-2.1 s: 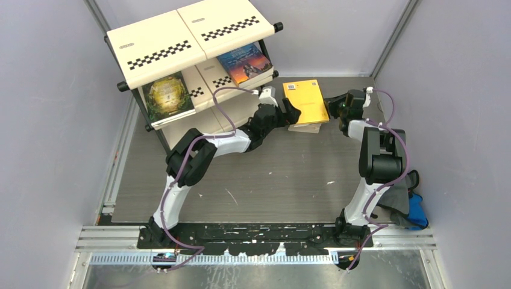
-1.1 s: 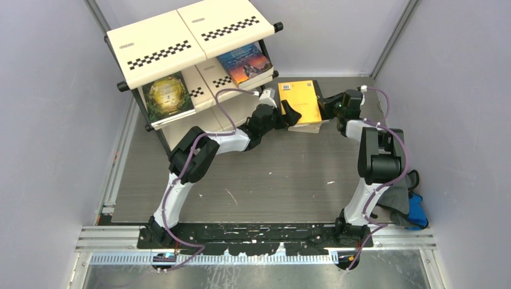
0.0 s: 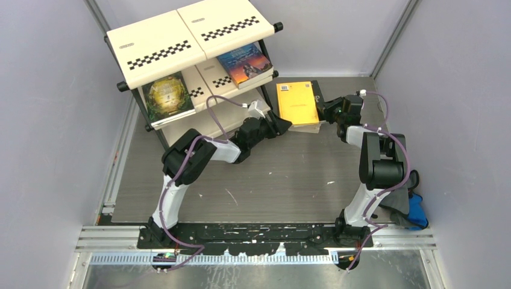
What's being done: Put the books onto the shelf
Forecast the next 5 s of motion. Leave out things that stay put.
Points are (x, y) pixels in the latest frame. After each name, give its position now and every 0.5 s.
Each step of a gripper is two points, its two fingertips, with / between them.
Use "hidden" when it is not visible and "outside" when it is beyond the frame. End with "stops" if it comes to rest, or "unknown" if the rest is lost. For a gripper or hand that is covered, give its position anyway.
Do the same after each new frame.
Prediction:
yellow book: (298, 104) (299, 102) (301, 101) (301, 103) (298, 106) (297, 108) (296, 109) (296, 109) (297, 110) (295, 113) (294, 115)
robot's left gripper: (281, 124)/(290, 122) (284, 118)/(292, 115) (287, 115)/(289, 114) (285, 120)/(287, 119) (282, 119)/(284, 118) (281, 122)/(283, 121) (280, 124)/(282, 123) (280, 124)/(282, 123) (282, 125)/(284, 124) (280, 131)/(282, 130) (280, 132)/(282, 131)
robot's right gripper: (317, 105)/(318, 108) (317, 105)/(318, 108) (318, 105)/(319, 107) (315, 103)/(319, 110) (318, 115)/(323, 123) (316, 125)/(320, 135) (314, 123)/(318, 133) (311, 123)/(315, 132) (307, 123)/(310, 132) (304, 123)/(306, 130) (304, 125)/(305, 131)

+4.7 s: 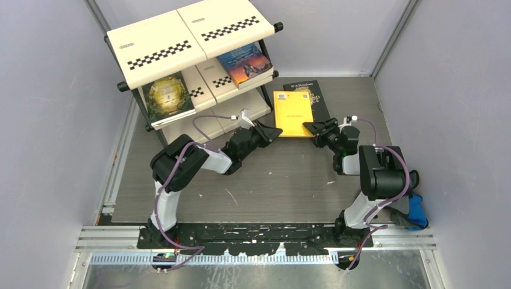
yellow book: (294, 114) (294, 116) (294, 117) (294, 119) (291, 123) (289, 126) (288, 128) (275, 132) (261, 136) (244, 129) (232, 112)
robot's left gripper: (280, 131)/(282, 130) (280, 132)/(282, 131) (280, 134)/(282, 133) (279, 137)/(281, 136) (277, 144)/(281, 143) (271, 145)/(277, 143) (258, 144)/(265, 143) (235, 159)/(243, 159) (216, 173)/(223, 172) (214, 177)/(222, 176) (213, 177)/(221, 176)
robot's right gripper: (303, 123)/(305, 130) (304, 127)/(305, 131) (305, 127)/(306, 131) (304, 128)/(305, 131) (304, 127)/(305, 130) (301, 132)/(303, 134) (303, 133)/(304, 135) (296, 140)/(297, 142) (283, 139)/(284, 141) (265, 131)/(267, 132) (252, 118)/(253, 120)

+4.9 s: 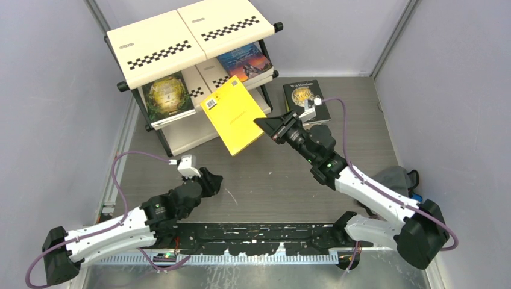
yellow book: (235, 115) (213, 95) (186, 88) (172, 87) (163, 87) (163, 90) (162, 93) stops
robot's left gripper: (213, 177)/(221, 176) (212, 178)/(220, 177) (211, 179)/(219, 178) (208, 181)/(216, 180) (206, 181)/(214, 180) (203, 182)/(211, 181) (202, 181)/(210, 180) (202, 181)/(210, 179) (202, 181)/(210, 180) (202, 181)/(211, 180) (217, 176)/(226, 176)
robot's right gripper: (255, 120)/(257, 121) (233, 101)/(235, 102) (204, 90)/(206, 92) (186, 89)/(188, 91) (180, 90)/(183, 92) (175, 91)/(181, 96) (175, 97)/(182, 102) (178, 101)/(188, 104) (184, 98)/(196, 100) (203, 104)/(217, 104) (272, 107)/(289, 113)

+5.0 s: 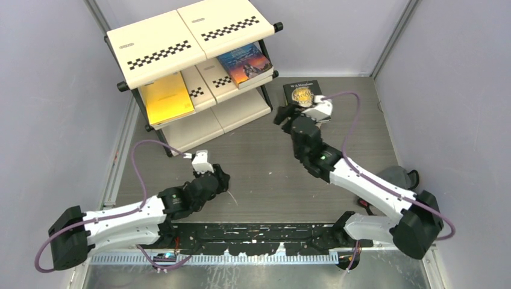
black book with gold emblem: (307, 103) (307, 103) (307, 103) (307, 103) (306, 103) (305, 102) (306, 103) (308, 109) (306, 113) (301, 113) (276, 113)
robot's left gripper: (219, 176)/(228, 175) (244, 164)/(258, 164) (254, 158)/(268, 158) (256, 156)/(269, 156) (256, 156)/(269, 156) (256, 156)/(269, 156) (255, 155)/(268, 154) (253, 153)/(266, 152) (249, 155)/(261, 155) (242, 163)/(255, 163) (230, 174)/(243, 175)
robot's right gripper: (280, 107)/(296, 115) (327, 121)/(338, 135) (326, 123)/(333, 137) (326, 111)/(332, 125) (322, 106)/(325, 118) (323, 104)/(323, 108) (324, 106)/(325, 110) (326, 112)/(327, 115) (324, 116)/(325, 120) (321, 117)/(322, 120) (293, 121)/(295, 124)

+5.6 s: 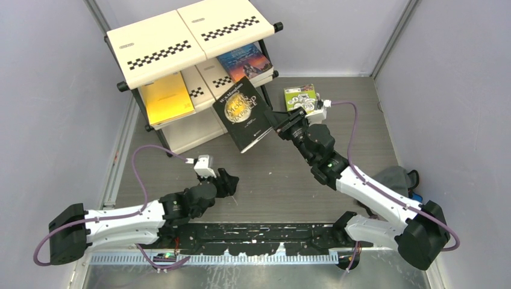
black book with gold emblem: (244, 114) (224, 105) (204, 97) (184, 88) (174, 89) (164, 90) stops
robot's left gripper: (224, 177)/(237, 177) (224, 177)/(237, 177) (223, 177)/(236, 177) (218, 180)/(230, 180) (217, 182)/(229, 181) stops
robot's right gripper: (267, 111)/(269, 113) (254, 100)/(256, 102) (229, 93)/(231, 95) (205, 85)/(208, 88) (188, 85)/(190, 88) (180, 87)/(183, 90) (179, 85)/(184, 90) (177, 87)/(185, 93) (175, 92)/(185, 97) (178, 95)/(192, 99) (186, 98)/(202, 100)

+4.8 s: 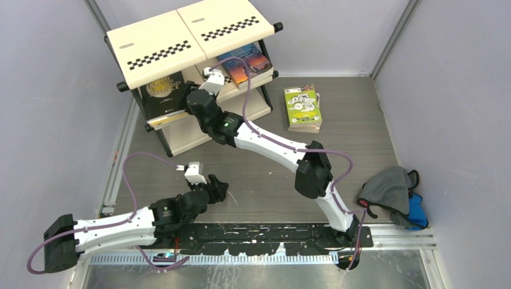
robot's right gripper: (181, 95)/(197, 98) (198, 98)/(208, 98) (198, 100)/(198, 100) (192, 110)/(192, 110) (188, 113)/(188, 113) (189, 111)/(189, 111) (190, 114)/(190, 114) (191, 114)/(191, 114) (190, 111)/(190, 111) (190, 110)/(190, 110) (198, 128)/(207, 124)

